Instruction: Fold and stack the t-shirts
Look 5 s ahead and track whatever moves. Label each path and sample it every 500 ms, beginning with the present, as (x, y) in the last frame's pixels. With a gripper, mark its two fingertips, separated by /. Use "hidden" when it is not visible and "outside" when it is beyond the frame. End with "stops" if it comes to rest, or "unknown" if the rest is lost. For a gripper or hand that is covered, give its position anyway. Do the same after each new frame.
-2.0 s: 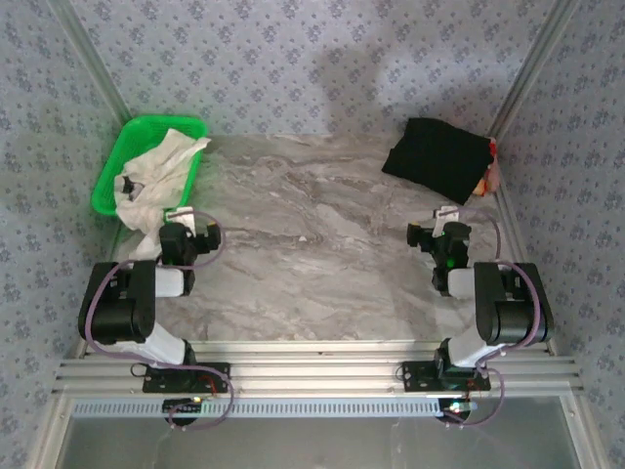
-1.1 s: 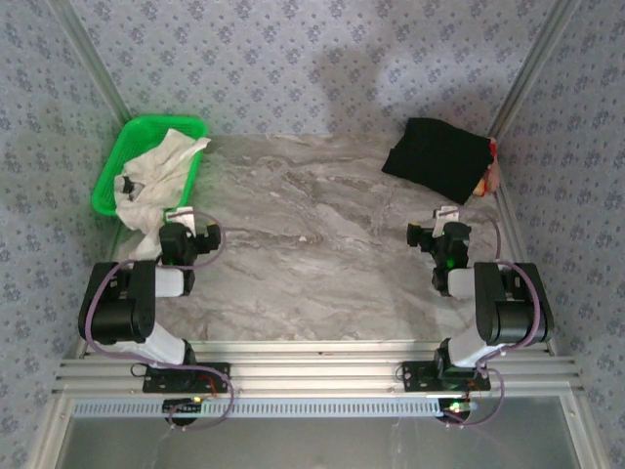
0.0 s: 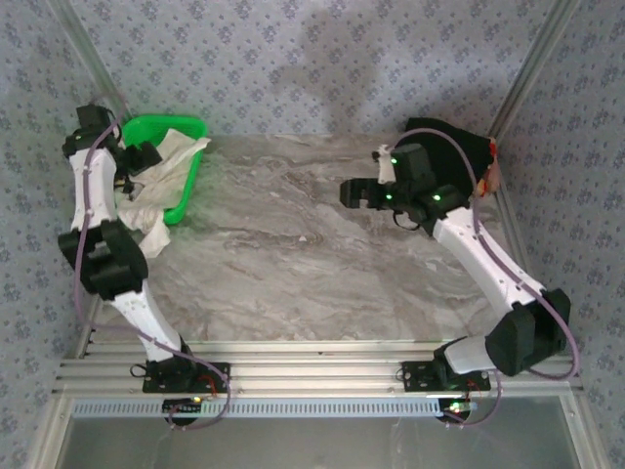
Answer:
green plastic basket: (150, 169) (150, 169) (150, 169) (150, 169) (150, 169) (150, 169) (150, 169) (154, 169) (160, 170) (166, 170) (179, 172)
white t-shirt with black print: (154, 190) (154, 190) (154, 190) (154, 190) (154, 190) (154, 190) (154, 190) (157, 190) (162, 190) (166, 190) (175, 190)
robot's left gripper: (123, 180)/(154, 161) (135, 204)/(161, 190) (152, 203)/(152, 203) (129, 126)/(129, 126) (124, 181)/(145, 164) (139, 208)/(162, 195) (159, 205)/(159, 205) (151, 167)/(151, 166) (127, 209)/(151, 196) (136, 221)/(152, 214) (139, 218)/(158, 210)
robot's right gripper: (345, 192)/(377, 192) (319, 204)/(350, 202) (319, 201)/(351, 198) (323, 190)/(356, 189) (323, 196)/(355, 195) (324, 196)/(355, 196) (321, 191)/(353, 191) (324, 193)/(356, 194) (326, 200)/(357, 203) (321, 198)/(351, 200) (320, 198)/(351, 201)

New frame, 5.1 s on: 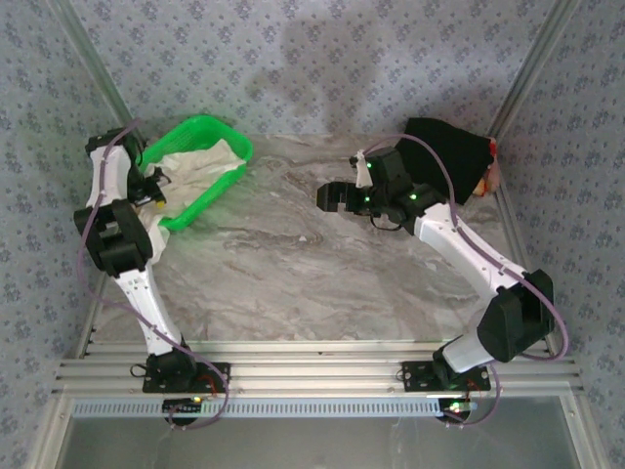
green plastic basket: (183, 172) (183, 172) (183, 172) (183, 172) (183, 172) (183, 172) (182, 172) (181, 171) (170, 173) (150, 183) (139, 193)
white t-shirt with black print: (177, 191) (177, 191) (176, 191) (176, 159) (213, 150) (269, 193) (270, 234) (270, 234) (271, 234) (282, 230) (327, 210)
robot's left gripper: (138, 217)/(157, 208) (144, 213)/(154, 208) (149, 208)/(149, 208) (139, 148)/(139, 148) (196, 25)/(196, 25) (274, 8)/(274, 8) (269, 113)/(281, 105) (253, 163)/(264, 155) (236, 161)/(249, 154) (217, 161)/(231, 153) (195, 161)/(211, 152)
robot's right gripper: (320, 199)/(351, 201) (320, 198)/(350, 201) (320, 198)/(350, 200) (319, 198)/(350, 201) (321, 195)/(351, 199) (337, 189)/(364, 196) (317, 208)/(346, 213) (300, 250)/(319, 250) (328, 247)/(329, 247) (353, 229)/(353, 229) (386, 131)/(387, 132)

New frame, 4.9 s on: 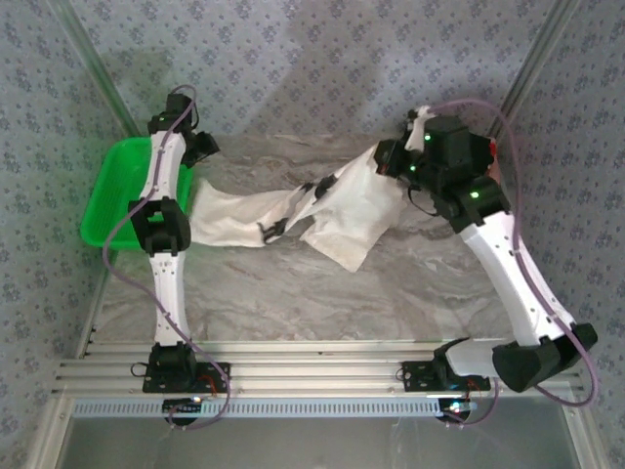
white t-shirt with black print: (312, 210) (384, 210) (380, 237) (345, 257) (349, 256) (349, 256) (346, 255) (342, 253) (339, 251) (329, 252) (317, 253)
robot's left gripper: (198, 162)/(212, 153) (200, 130)/(218, 116) (194, 100)/(220, 89) (196, 230)/(224, 221) (303, 237)/(328, 255) (377, 296)/(374, 324) (390, 314)/(385, 338) (387, 312)/(387, 312) (325, 213)/(325, 213) (251, 205)/(251, 205) (240, 208)/(240, 208)
robot's right gripper: (378, 149)/(379, 149) (420, 109)/(421, 109) (353, 141)/(354, 141) (265, 227)/(284, 224) (390, 236)/(418, 252) (418, 256)/(439, 283) (416, 257)/(436, 284) (415, 257)/(435, 284) (417, 246)/(435, 274) (388, 270)/(415, 289) (368, 273)/(391, 284)

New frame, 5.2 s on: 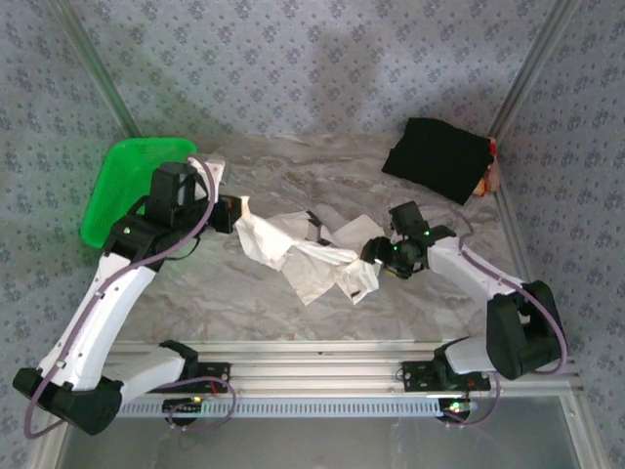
white t-shirt with black print: (312, 254) (309, 251) (303, 222) (306, 202) (338, 266) (338, 268) (338, 268) (338, 268) (335, 258) (318, 202) (297, 160)
robot's left gripper: (239, 203)/(239, 203) (242, 189)/(242, 189) (208, 127)/(208, 127) (192, 103)/(192, 103) (219, 216)/(219, 216) (219, 232)/(219, 232) (223, 241)/(223, 241) (222, 242)/(222, 242) (216, 231)/(216, 231) (188, 150)/(188, 150) (118, 61)/(118, 61)
robot's right gripper: (365, 259)/(386, 269) (360, 262)/(369, 266) (388, 200)/(389, 200) (423, 228)/(424, 229) (406, 274)/(419, 287) (372, 190)/(388, 198) (360, 183)/(375, 188) (356, 187)/(370, 190) (364, 190)/(365, 190) (418, 95)/(418, 96) (521, 58)/(522, 58)

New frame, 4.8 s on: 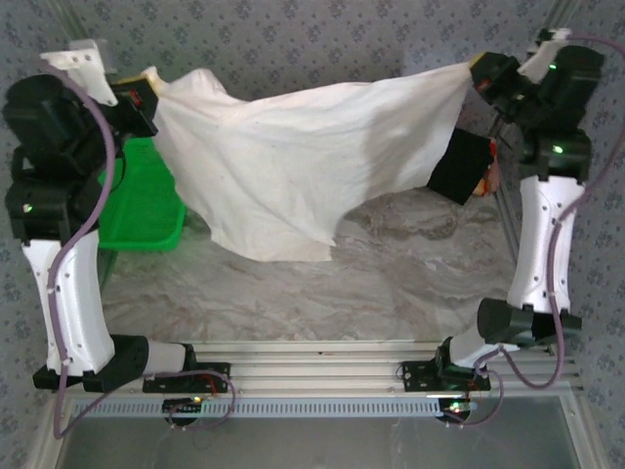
white t-shirt with black print: (297, 152) (298, 170) (295, 214) (305, 239) (311, 237) (311, 236) (310, 241) (309, 253) (309, 260) stops
robot's left gripper: (147, 82)/(147, 82) (91, 50)/(91, 50) (111, 69)/(111, 69) (203, 115)/(203, 115) (224, 133)/(224, 133) (224, 128)/(224, 128) (221, 151)/(221, 151) (216, 199)/(216, 199) (211, 224)/(211, 224) (212, 236)/(212, 236) (218, 245)/(218, 245)
robot's right gripper: (475, 60)/(476, 61) (528, 74)/(529, 75) (511, 99)/(511, 99) (454, 152)/(454, 153) (432, 171)/(432, 171) (429, 164)/(430, 164) (430, 179)/(431, 179) (428, 206)/(429, 206) (424, 232)/(424, 232) (423, 240)/(424, 240) (424, 241)/(424, 242)

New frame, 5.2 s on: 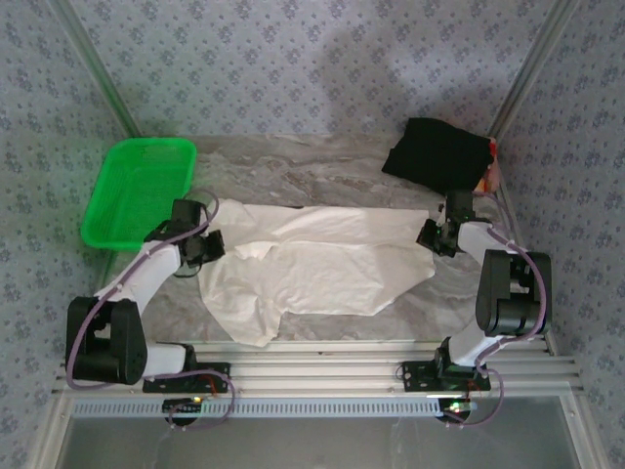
robot's left gripper: (218, 250)/(218, 250) (213, 264)/(225, 260) (237, 230)/(262, 230) (254, 264)/(271, 268) (261, 256)/(273, 259) (259, 254)/(265, 255) (267, 252)/(267, 252) (283, 262)/(283, 262) (270, 261)/(290, 261) (216, 236)/(233, 228) (213, 235)/(227, 226)
robot's right gripper: (424, 241)/(424, 242) (421, 240)/(426, 243) (400, 212)/(425, 222) (387, 239)/(413, 248) (386, 242)/(411, 251) (386, 242)/(410, 252) (382, 242)/(406, 251) (374, 247)/(398, 255) (365, 254)/(390, 260) (361, 247)/(391, 255) (378, 231)/(407, 242)

